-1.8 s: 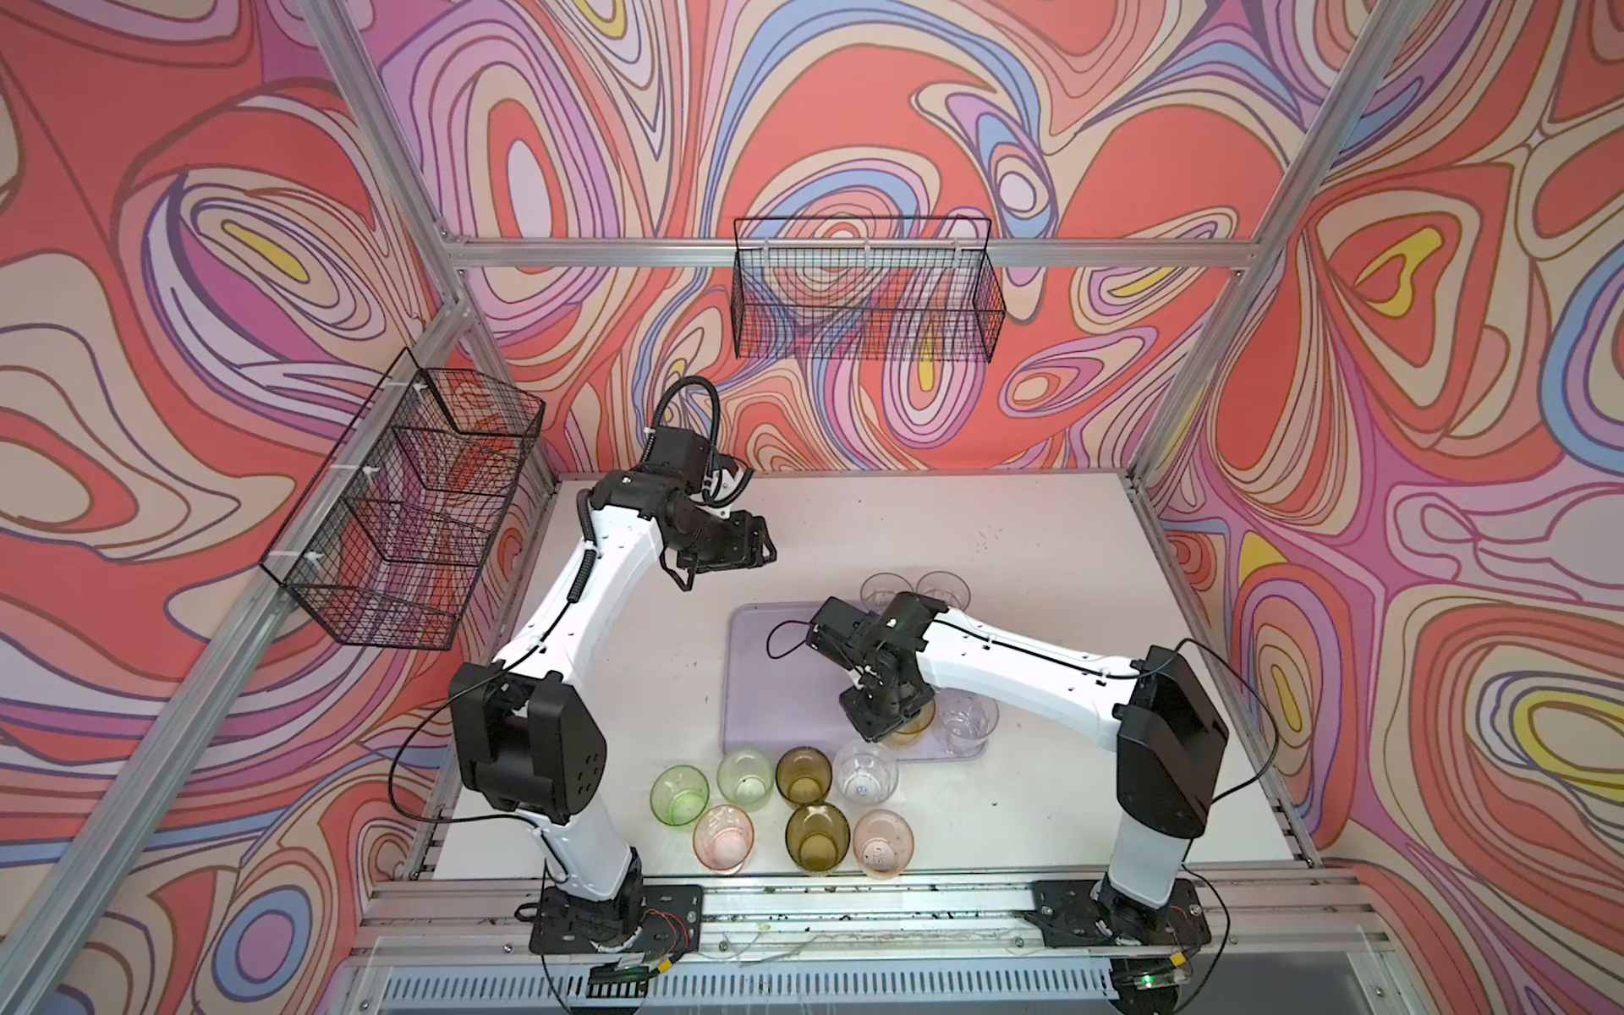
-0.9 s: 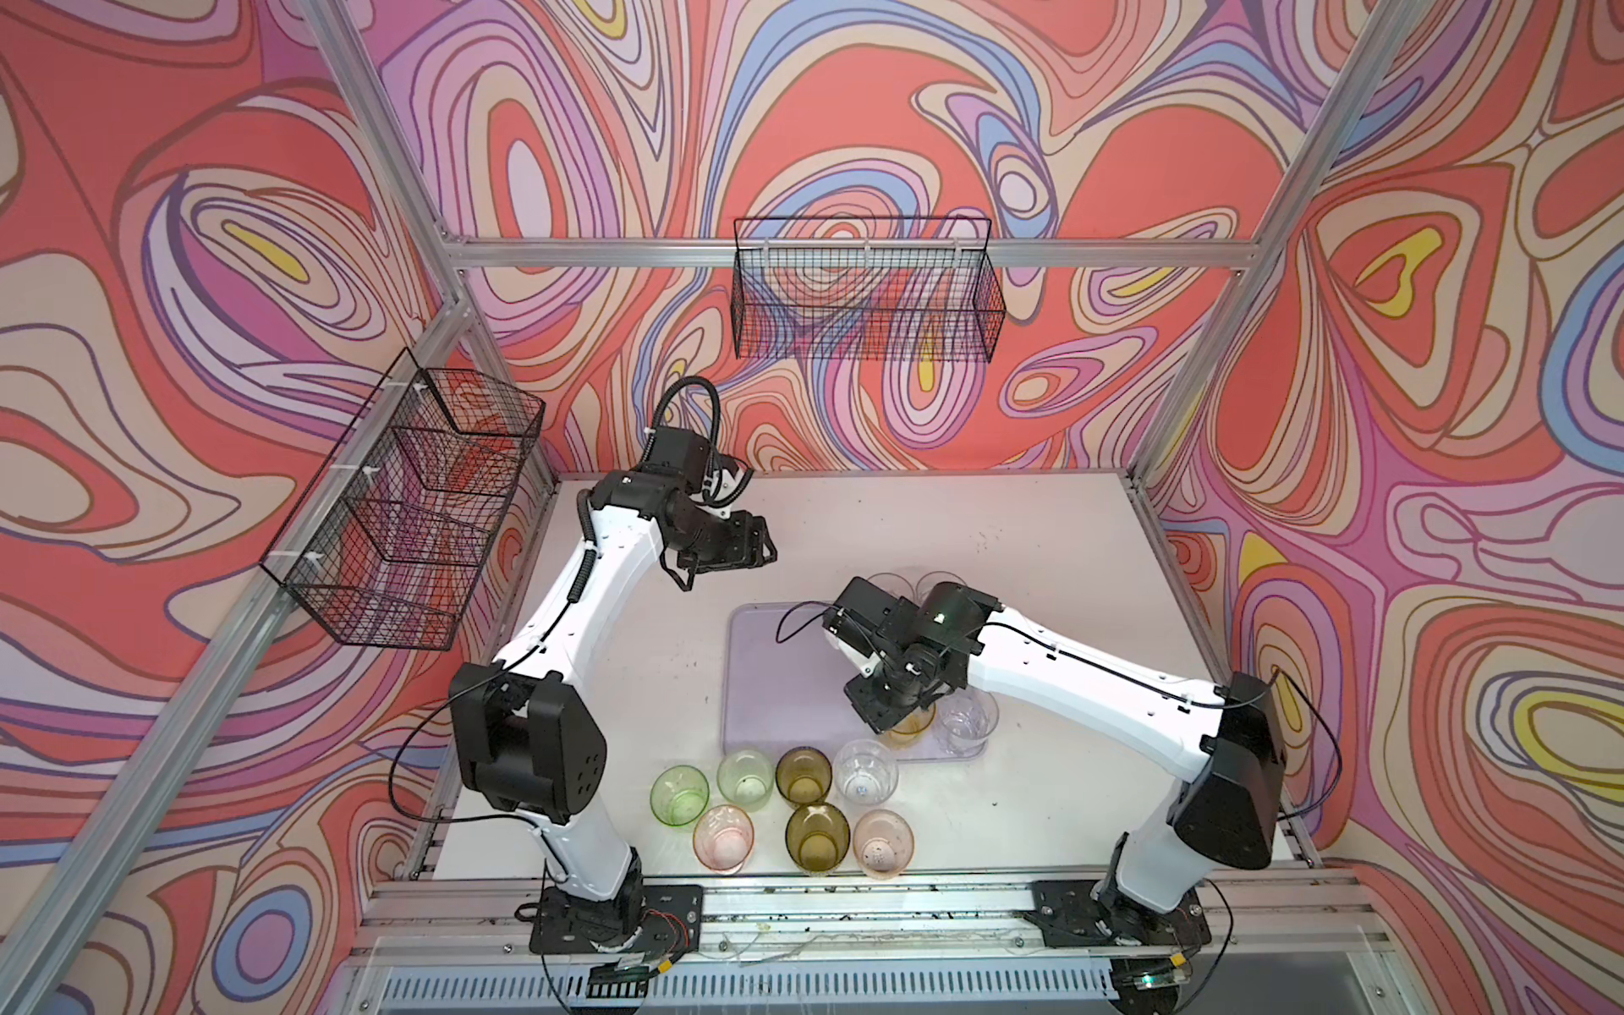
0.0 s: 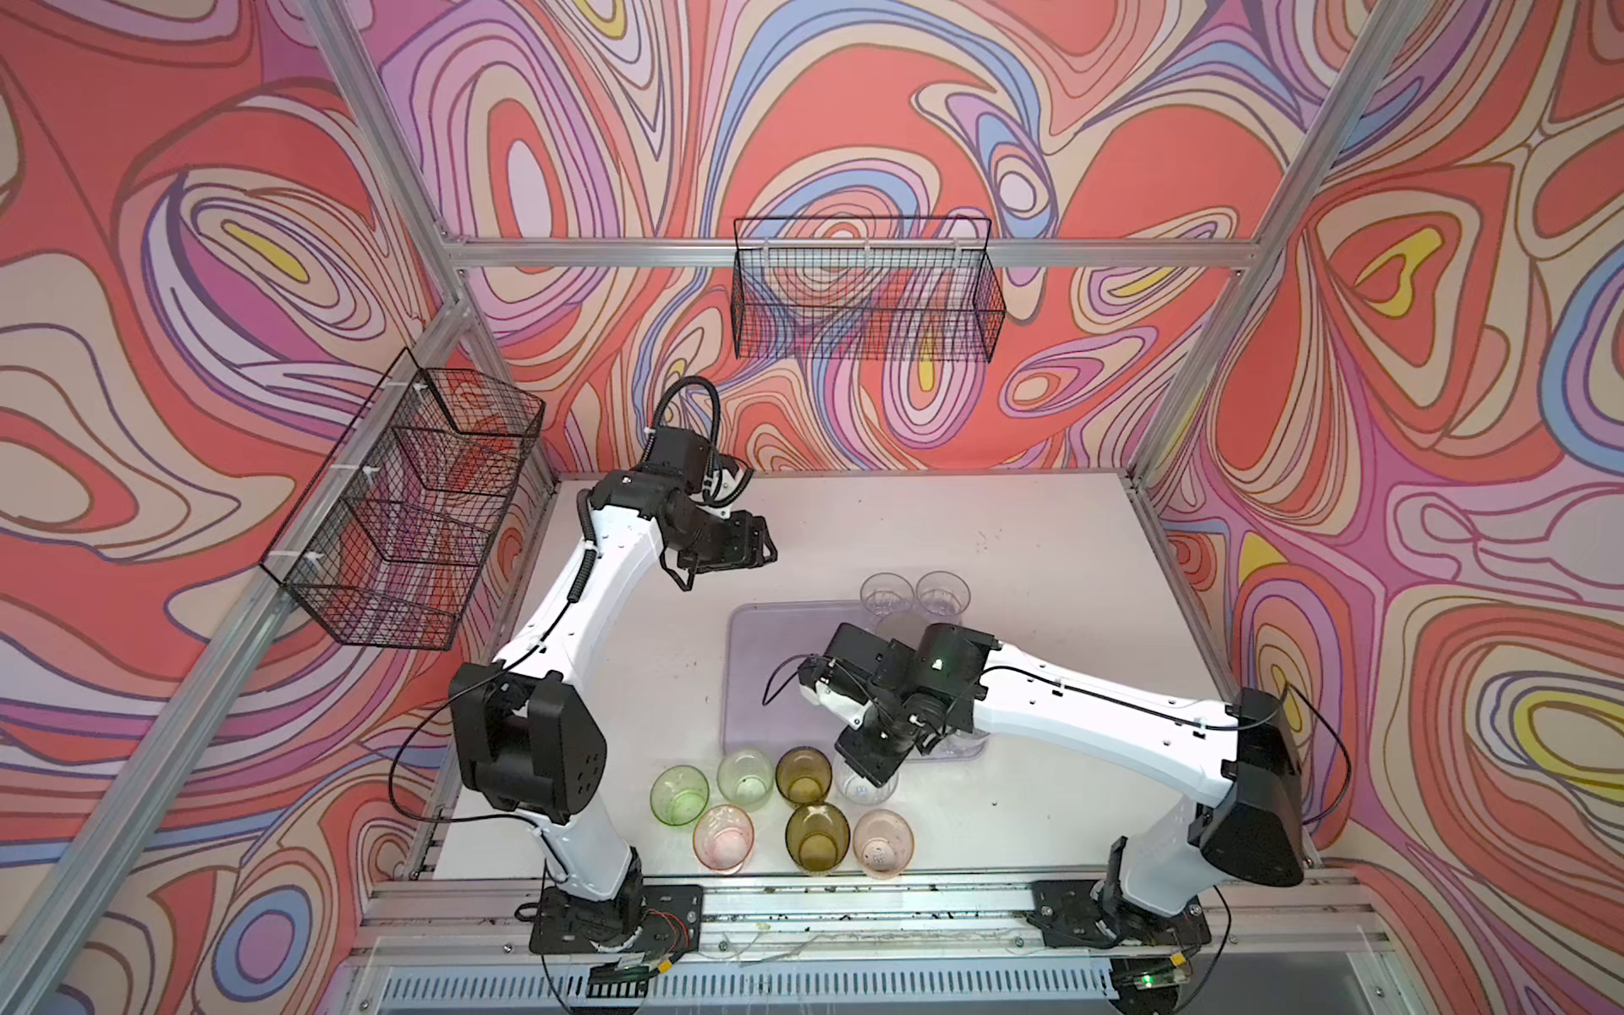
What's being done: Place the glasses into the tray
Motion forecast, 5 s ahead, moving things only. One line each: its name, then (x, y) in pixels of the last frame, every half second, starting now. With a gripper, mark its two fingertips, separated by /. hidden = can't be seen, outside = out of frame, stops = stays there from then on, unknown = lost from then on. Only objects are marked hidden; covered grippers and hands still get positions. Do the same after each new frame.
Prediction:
robot's right gripper: (854, 766)/(865, 753) (845, 789)/(854, 775) (844, 799)/(852, 787) (845, 802)/(853, 792) (847, 803)/(853, 794) (848, 804)/(851, 799) (853, 801)/(853, 800) (853, 795)/(853, 795) (852, 788)/(852, 788) (847, 776)/(847, 776) (847, 765)/(847, 765)

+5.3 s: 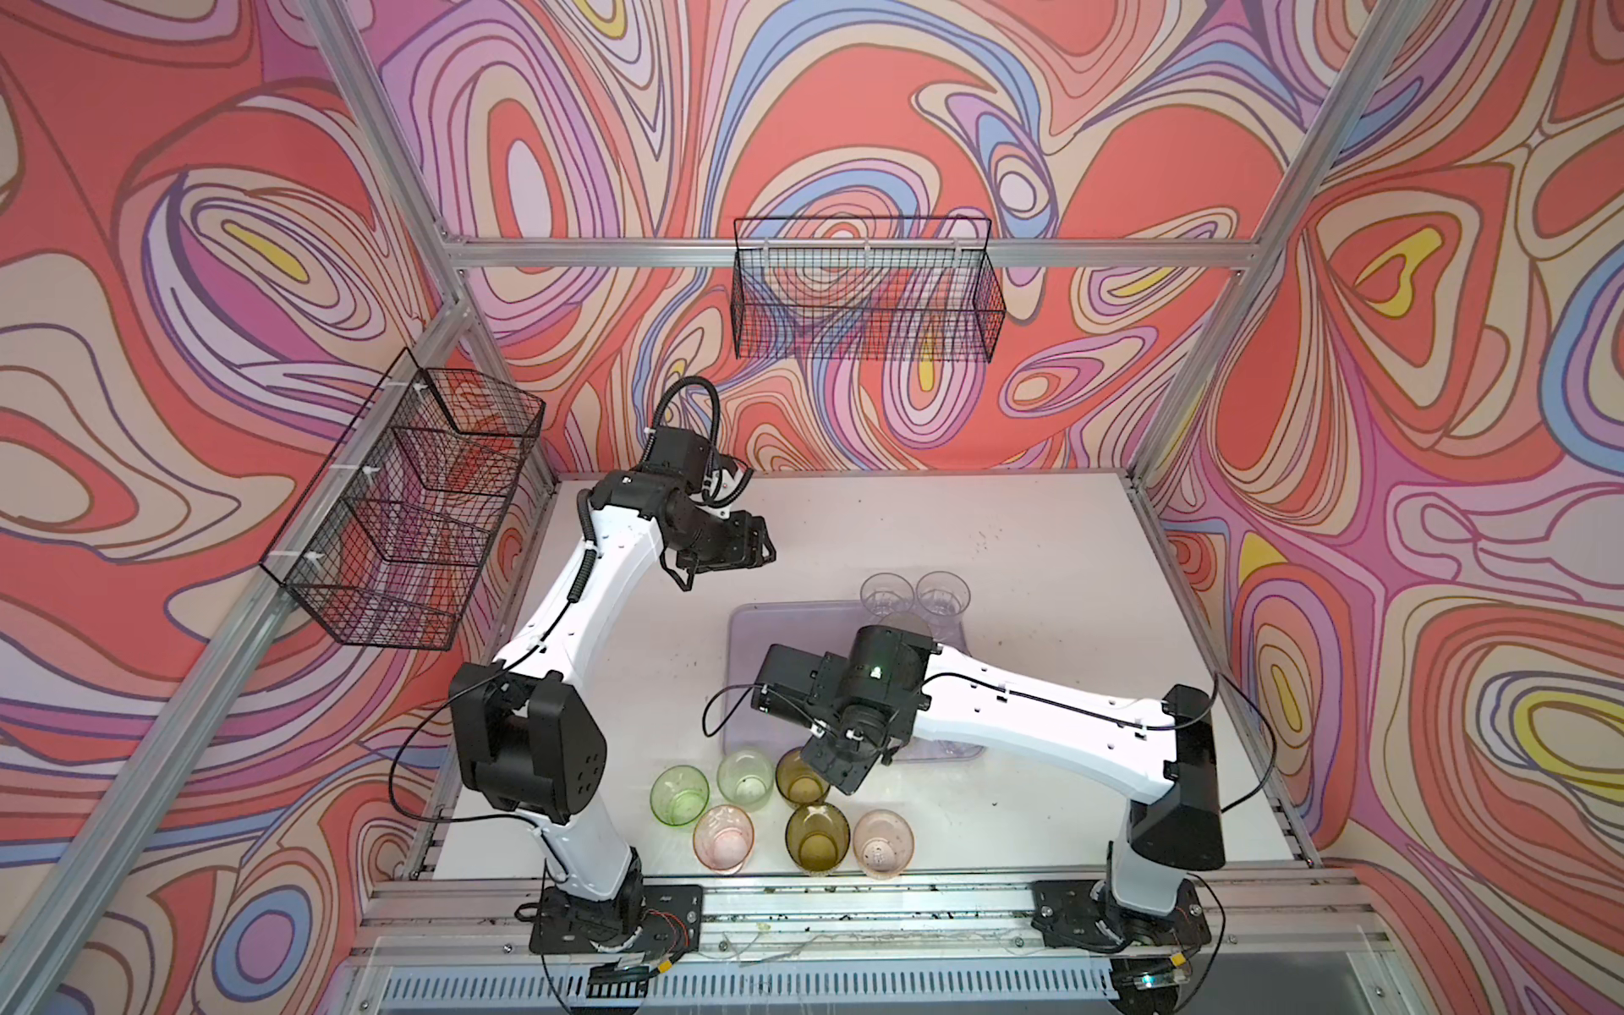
clear glass: (865, 756) (861, 717) (850, 675) (837, 640) (827, 621) (823, 616) stops
robot's left gripper: (735, 561)/(774, 556) (730, 560)/(770, 555) (718, 554)/(760, 549) (692, 572)/(733, 563) stops
robot's right gripper: (845, 752)/(845, 752) (846, 712)/(846, 712) (834, 668)/(834, 668) (818, 642)/(818, 642) (801, 627)/(801, 627) (802, 626)/(802, 626) (801, 619)/(801, 619) (806, 618)/(806, 618) stops

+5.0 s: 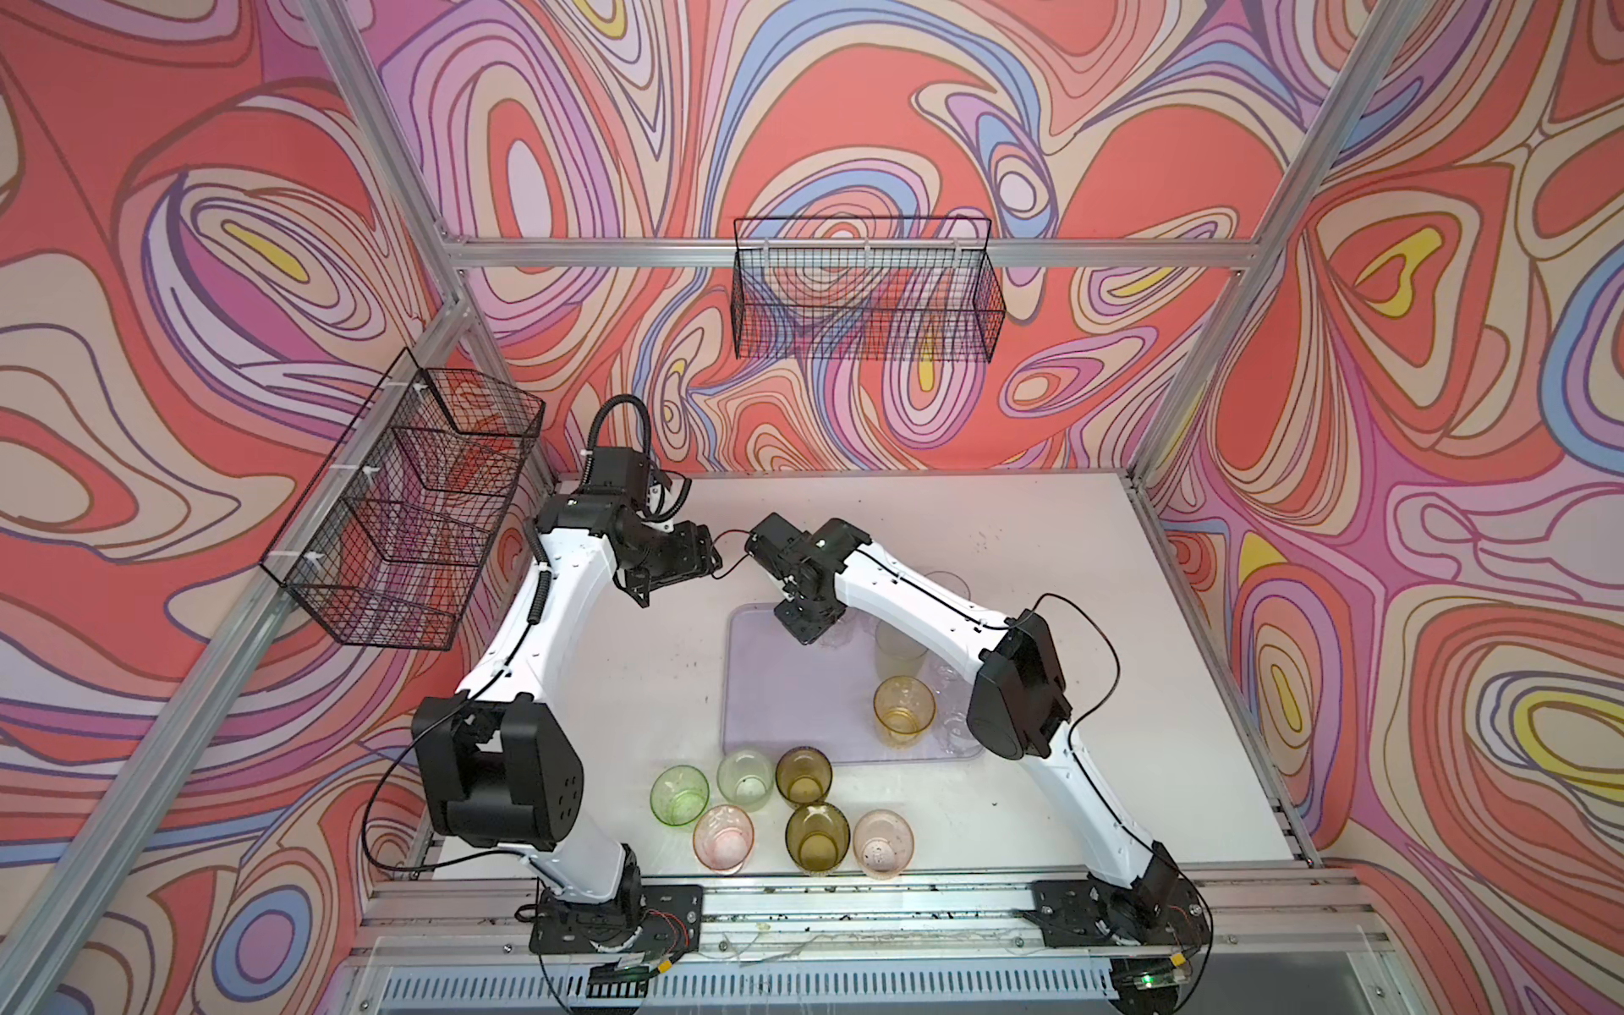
robot's left gripper: (681, 575)/(721, 563) (681, 575)/(721, 563) (680, 585)/(720, 573) (705, 604)/(747, 599) (736, 647)/(774, 652) (757, 695)/(790, 706) (771, 730)/(800, 743) (779, 739)/(805, 752) stops
robot's right gripper: (814, 621)/(816, 619) (808, 622)/(817, 613) (806, 580)/(823, 568) (847, 595)/(868, 581) (906, 601)/(935, 589) (948, 605)/(979, 600) (965, 604)/(997, 604) stops

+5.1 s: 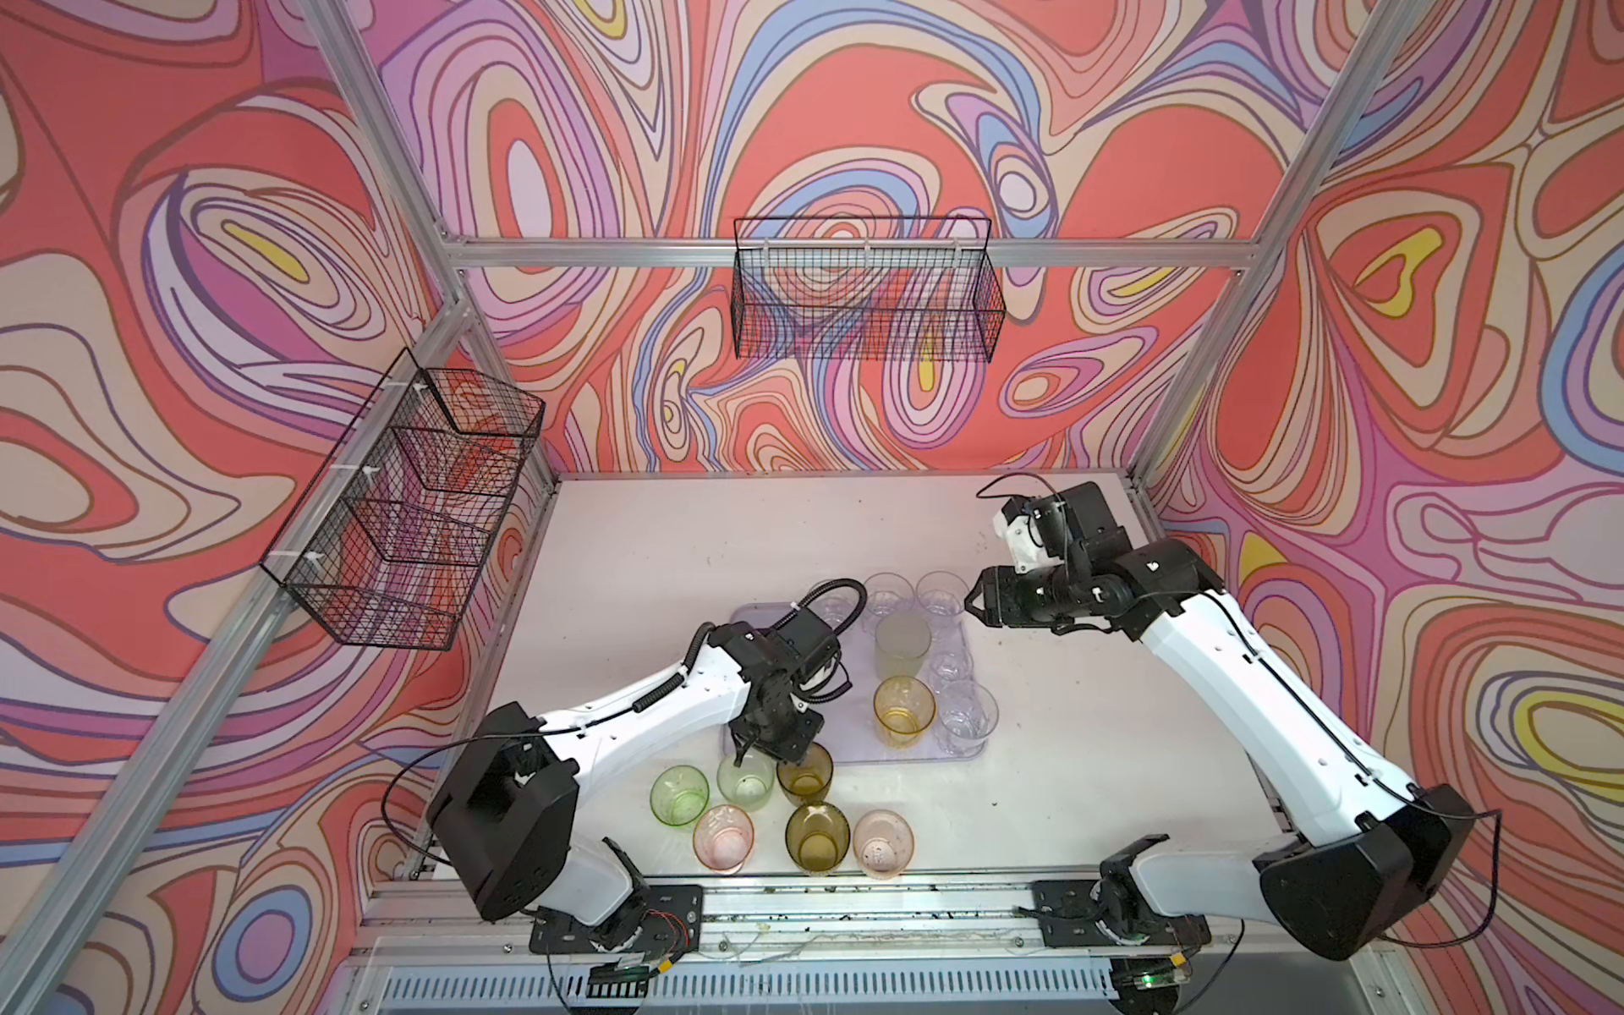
small brown glass: (804, 771) (811, 765) (815, 749) (816, 718) (820, 689) (832, 673) stops
robot's left gripper: (787, 750)/(794, 753) (791, 750)/(793, 751) (791, 734)/(793, 735) (785, 708)/(786, 708) (796, 675)/(797, 675) (812, 658)/(813, 658) (816, 655)/(817, 655) (821, 649)/(822, 650) (820, 655)/(821, 655) (819, 655)/(823, 656) (813, 649)/(834, 653)

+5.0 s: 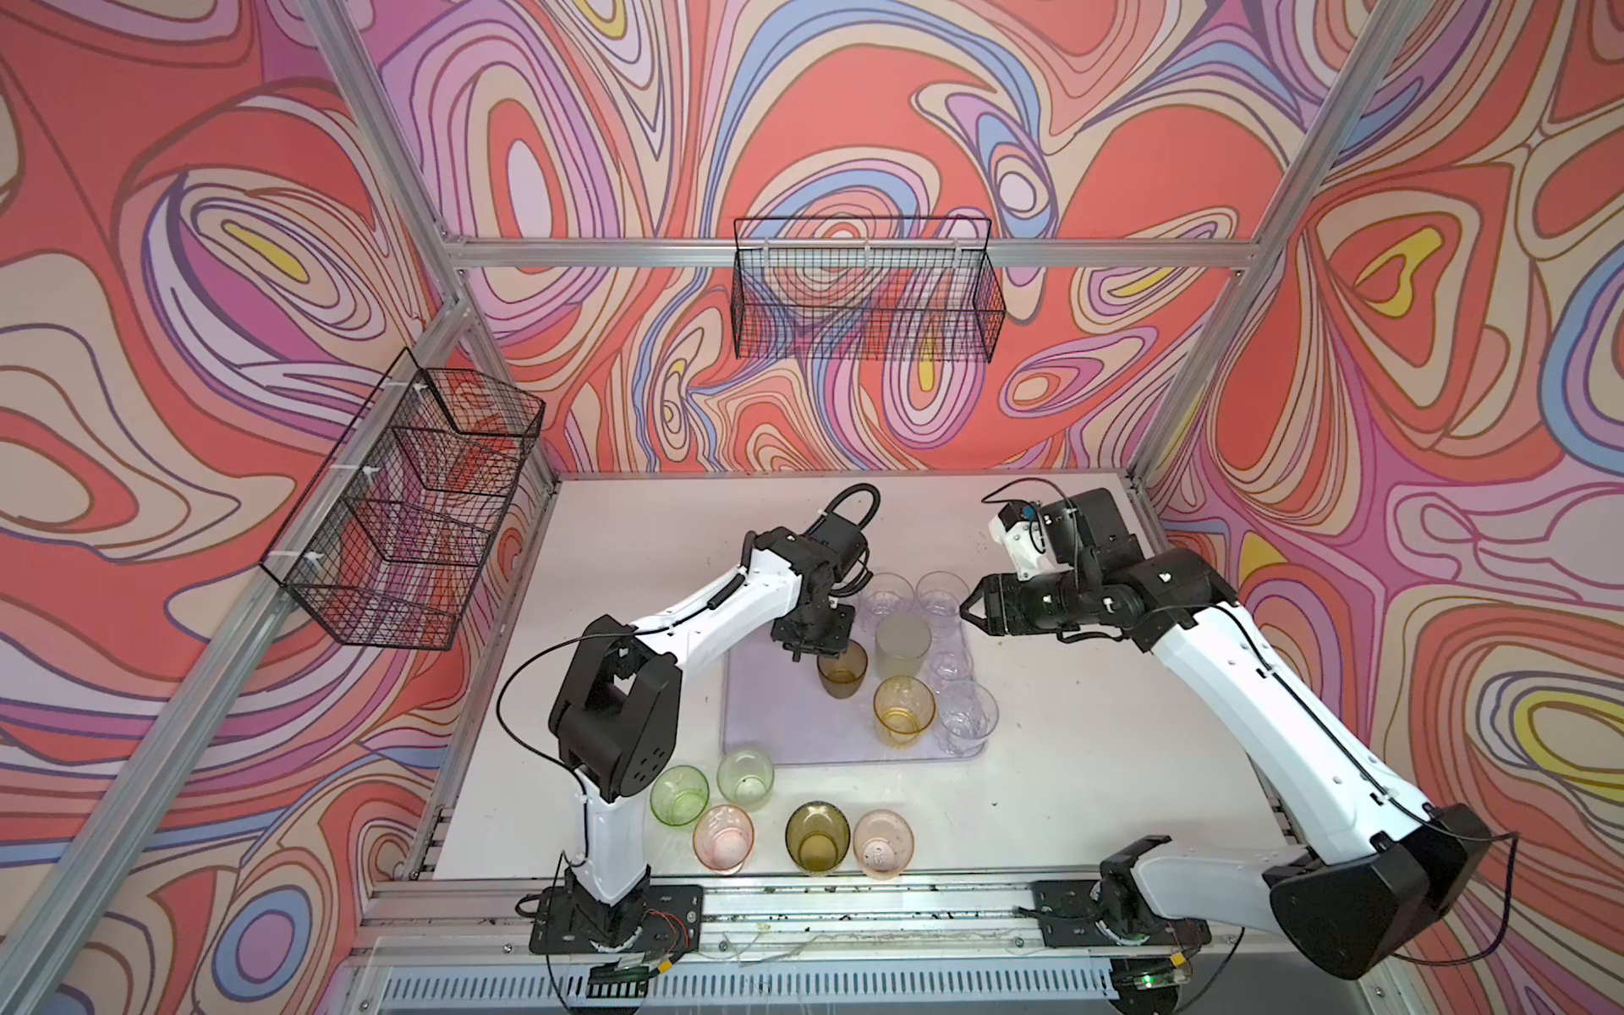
robot's left gripper: (813, 649)/(834, 653) (805, 644)/(829, 650) (789, 667)/(813, 675) (773, 699)/(797, 709) (773, 741)/(797, 754) (772, 765)/(795, 779) (780, 784)/(803, 798) (788, 797)/(809, 809) stops

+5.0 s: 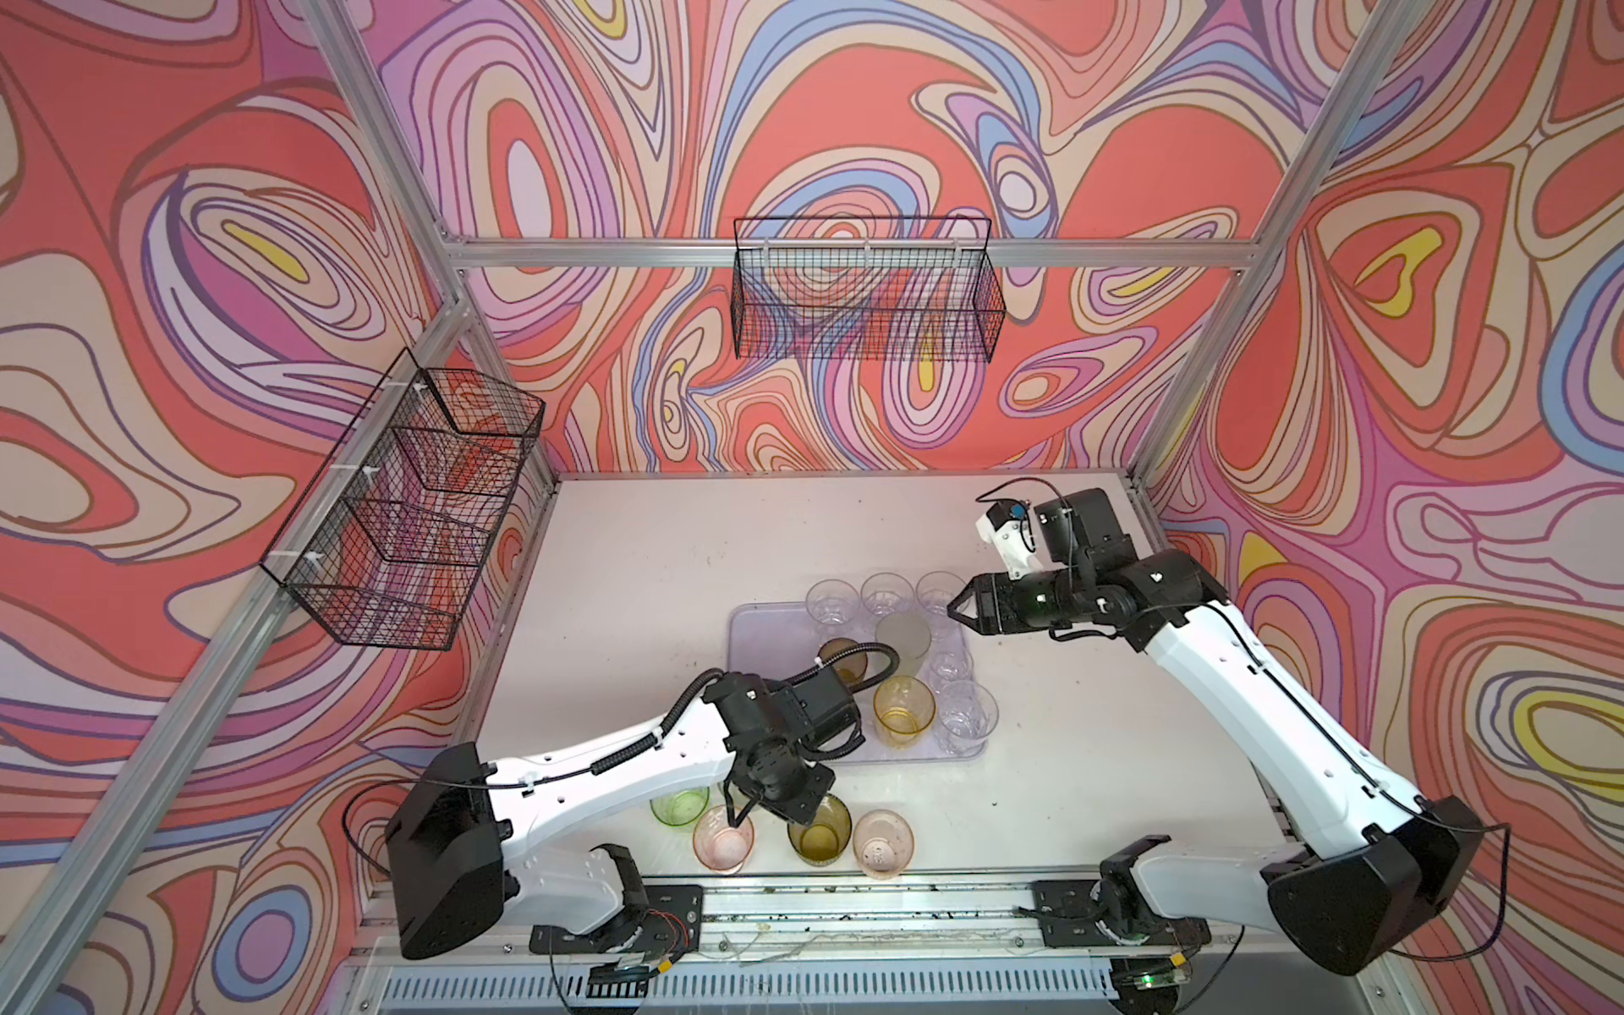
large olive-amber glass: (820, 827) (824, 819) (815, 785) (817, 757) (825, 736) (837, 723) stops
robot's left gripper: (797, 805)/(803, 809) (800, 801)/(801, 801) (787, 775)/(788, 776) (790, 745)/(791, 746) (795, 726)/(796, 726) (810, 709)/(811, 710) (814, 706)/(815, 706) (819, 706)/(820, 706) (812, 705)/(826, 708) (806, 696)/(833, 703) (796, 683)/(829, 691)

